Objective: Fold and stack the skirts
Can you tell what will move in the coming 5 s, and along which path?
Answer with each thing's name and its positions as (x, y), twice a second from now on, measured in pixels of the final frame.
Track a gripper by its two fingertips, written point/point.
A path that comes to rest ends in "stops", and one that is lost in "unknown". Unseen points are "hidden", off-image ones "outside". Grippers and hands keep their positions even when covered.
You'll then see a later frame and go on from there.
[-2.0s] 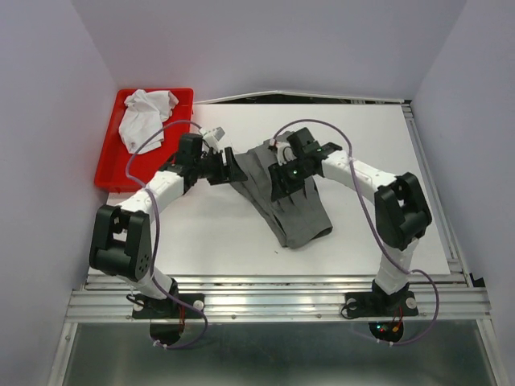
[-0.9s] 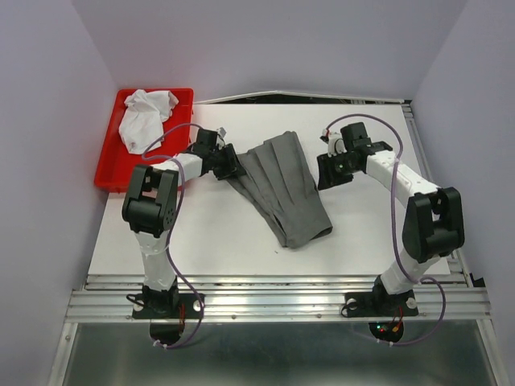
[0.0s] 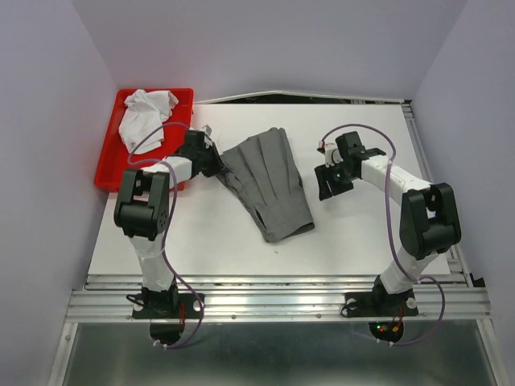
grey pleated skirt: (267, 182) (265, 181) (261, 186) (260, 189) (259, 189) stops
robot's left gripper: (227, 170)/(227, 170) (218, 169)/(230, 166) (211, 152)/(230, 166) (218, 206)/(218, 231) (246, 225)/(238, 244) (257, 224)/(252, 242) (257, 231)/(254, 241) (259, 225)/(253, 243) (264, 228)/(258, 246) (263, 227)/(255, 247) (272, 226)/(262, 246)
robot's right gripper: (320, 199)/(332, 194) (296, 184)/(304, 182) (282, 217)/(290, 214) (276, 198)/(283, 194) (271, 221)/(276, 219) (271, 221)/(275, 219) (272, 219)/(278, 216) (280, 246)/(284, 247) (275, 238)/(279, 241) (272, 204)/(277, 204) (273, 209)/(278, 209)

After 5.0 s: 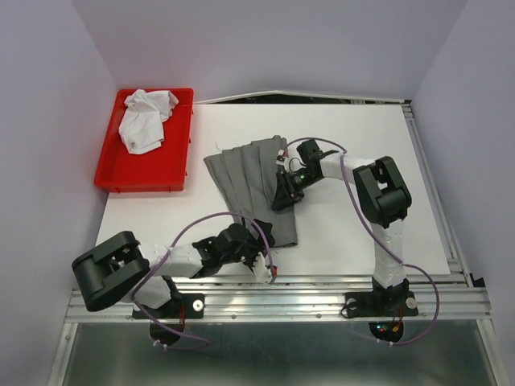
grey pleated skirt: (256, 188) (256, 188) (260, 200) (263, 210) (264, 217) (257, 217) (254, 211) (255, 205) (256, 203) (257, 202) (266, 194)
robot's left gripper: (272, 226)/(262, 246) (274, 229)/(269, 240) (270, 238)/(270, 238) (271, 250)/(271, 250) (280, 243)/(280, 243) (266, 201)/(267, 201) (259, 194)/(259, 194) (257, 175)/(263, 186) (243, 148)/(250, 155) (251, 190)/(257, 191) (247, 179)/(262, 180)
robot's right gripper: (273, 209)/(278, 209) (273, 209)/(278, 210) (278, 216)/(286, 215) (267, 168)/(277, 163) (269, 186)/(275, 183) (273, 198)/(277, 194) (274, 199)/(277, 195) (285, 190)/(294, 181) (290, 165)/(299, 159) (263, 207)/(270, 206) (279, 188)/(292, 186)

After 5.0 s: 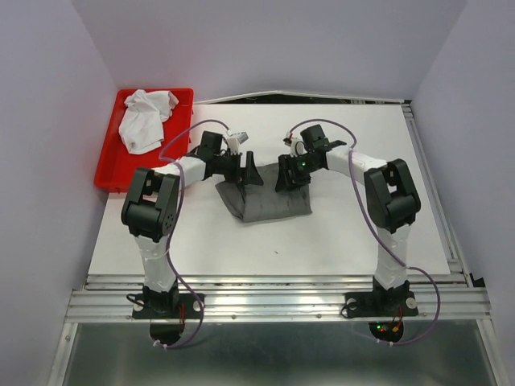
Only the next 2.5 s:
grey pleated skirt: (266, 194) (275, 192) (286, 179) (313, 161) (339, 144) (362, 129)
robot's left gripper: (248, 181)/(262, 182) (215, 128)/(239, 136) (202, 145)/(228, 150) (204, 148)/(229, 155) (204, 156)/(228, 164) (201, 123)/(226, 132)
robot's right gripper: (279, 189)/(290, 187) (271, 186)/(291, 177) (285, 189)/(305, 182) (348, 156)/(367, 151) (354, 141)/(374, 135) (356, 106)/(381, 98)

